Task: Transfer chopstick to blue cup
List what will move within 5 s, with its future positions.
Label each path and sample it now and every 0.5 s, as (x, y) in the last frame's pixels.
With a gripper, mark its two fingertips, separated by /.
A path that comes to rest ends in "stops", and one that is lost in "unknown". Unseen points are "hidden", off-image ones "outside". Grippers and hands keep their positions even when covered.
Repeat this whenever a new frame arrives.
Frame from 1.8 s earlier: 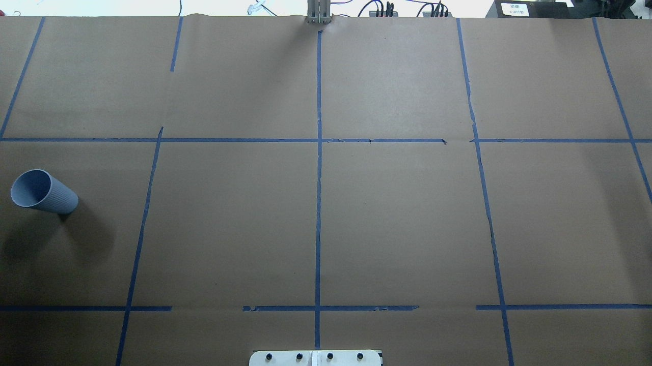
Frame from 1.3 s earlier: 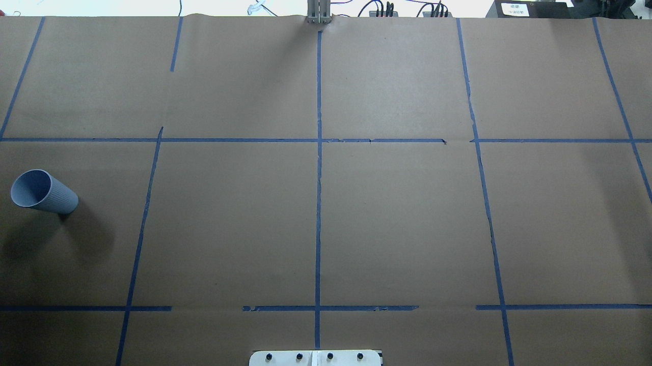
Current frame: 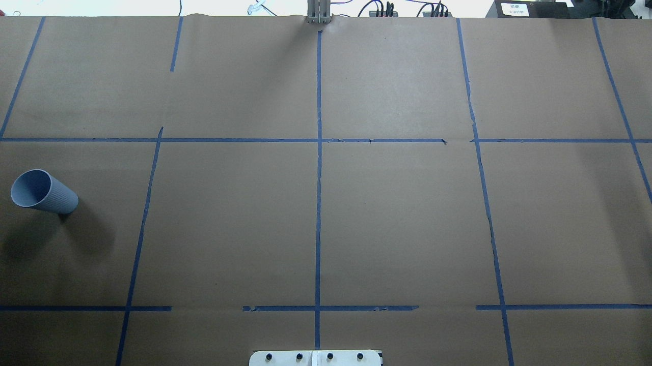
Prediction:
blue cup: (45, 192) (45, 192) (45, 192) (45, 192) (50, 192) (130, 181) (209, 170) (288, 159) (299, 163) (308, 168) (315, 172)
robot's left gripper: outside outside/(2, 171) outside/(25, 185) (7, 195)/(38, 196) (24, 192)/(33, 192) (40, 176)/(42, 176) (148, 157)/(150, 157) (266, 161)/(268, 161) (295, 173)/(298, 172) (301, 174)/(303, 174) (285, 171)/(318, 166)

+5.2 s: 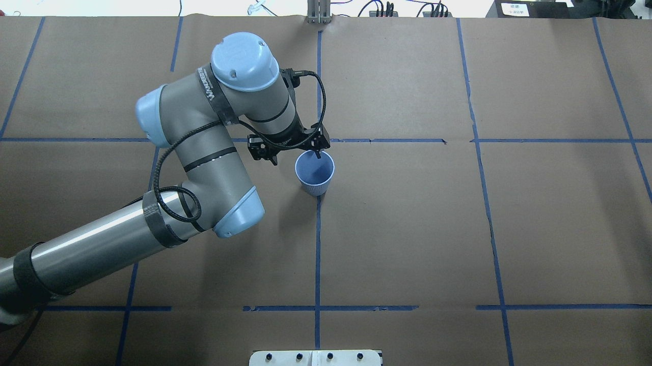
robot's left gripper: (278, 162)/(317, 156) (226, 150)/(270, 149) (174, 142)/(219, 145) stops

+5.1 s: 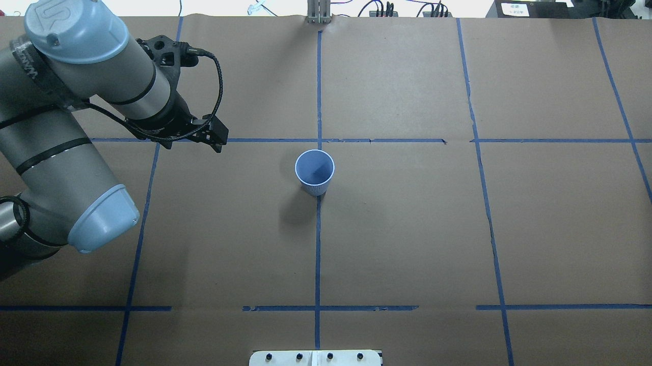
pink chopstick: hidden hidden hidden hidden (521, 63) (400, 96) (345, 117) (330, 128) (323, 137) (316, 146) (314, 148)
robot's left gripper: (173, 144)/(218, 148) (173, 145)/(218, 148) (169, 146)/(214, 150) (136, 133)/(181, 140) (41, 95)/(86, 109) outside/(6, 95) outside outside outside outside outside
robot's right gripper: outside outside outside outside (540, 15)/(546, 16) (405, 60)/(411, 61) (342, 93)/(347, 94) (322, 105)/(327, 105) (312, 120)/(318, 121) (292, 119)/(331, 123) (351, 108)/(403, 115)

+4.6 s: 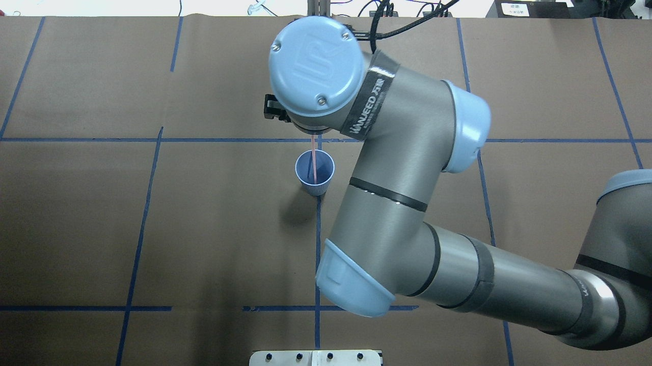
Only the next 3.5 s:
robot's right gripper: (292, 117)/(342, 122) (391, 104)/(443, 109) (546, 94)/(597, 87) (646, 99)/outside outside outside stops

